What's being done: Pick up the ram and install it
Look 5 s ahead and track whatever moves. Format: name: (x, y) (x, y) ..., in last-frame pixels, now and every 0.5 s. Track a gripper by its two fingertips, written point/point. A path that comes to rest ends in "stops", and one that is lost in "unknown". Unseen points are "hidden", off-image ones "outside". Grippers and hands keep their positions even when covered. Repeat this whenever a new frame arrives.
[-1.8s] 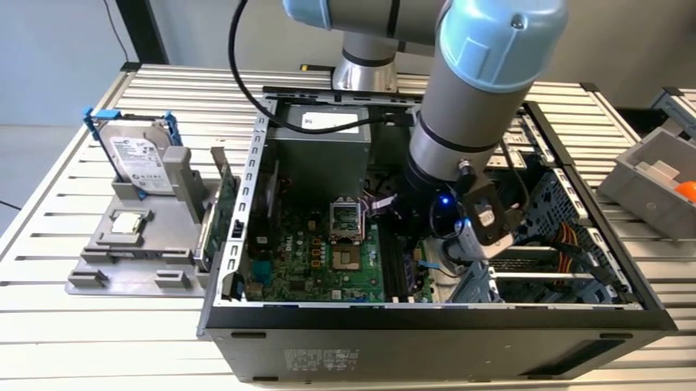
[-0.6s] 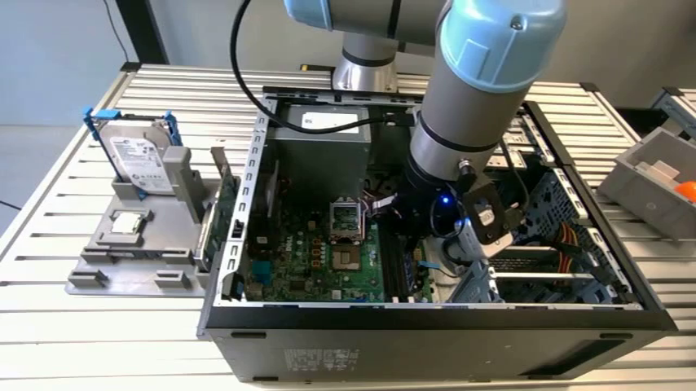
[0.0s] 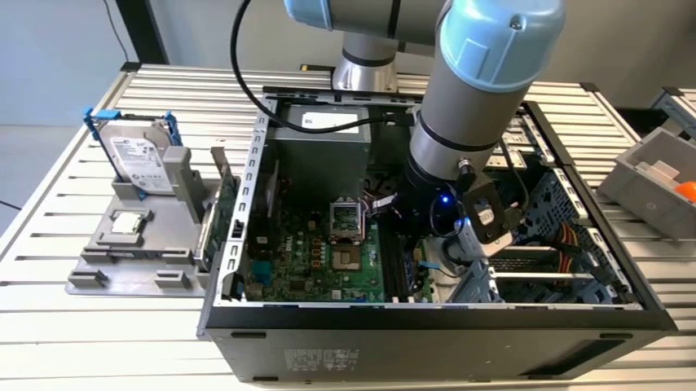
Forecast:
gripper: (408, 244)/(408, 244) (408, 245)/(408, 245) (407, 247)/(407, 247) (407, 247)/(407, 247) (439, 243)/(379, 241) (441, 239)/(379, 237) (442, 235)/(380, 232) (409, 239)/(409, 239) stops

